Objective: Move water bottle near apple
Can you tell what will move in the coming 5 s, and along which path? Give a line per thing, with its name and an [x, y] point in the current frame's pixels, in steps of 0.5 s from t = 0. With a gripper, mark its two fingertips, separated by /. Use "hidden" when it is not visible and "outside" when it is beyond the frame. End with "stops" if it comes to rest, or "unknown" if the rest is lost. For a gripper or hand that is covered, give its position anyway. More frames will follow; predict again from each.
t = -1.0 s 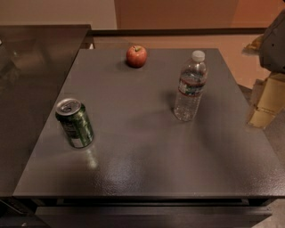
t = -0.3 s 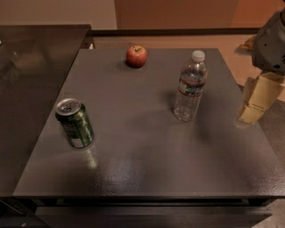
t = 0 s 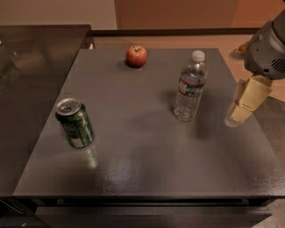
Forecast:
clear plastic water bottle: [191, 88] [191, 88] [191, 88] [191, 87] [191, 86] [189, 75] [187, 64] [182, 54] [174, 46] [167, 44] [163, 44]
robot gripper: [230, 123]/[231, 55] [214, 116]/[225, 55] [204, 108]/[215, 60] [196, 98]/[204, 68] [189, 89]/[192, 76] [186, 77]/[190, 65] [184, 66]/[187, 54] [180, 55]/[183, 45] [171, 47]/[174, 38] [163, 45]/[166, 36] [159, 44]/[162, 36]

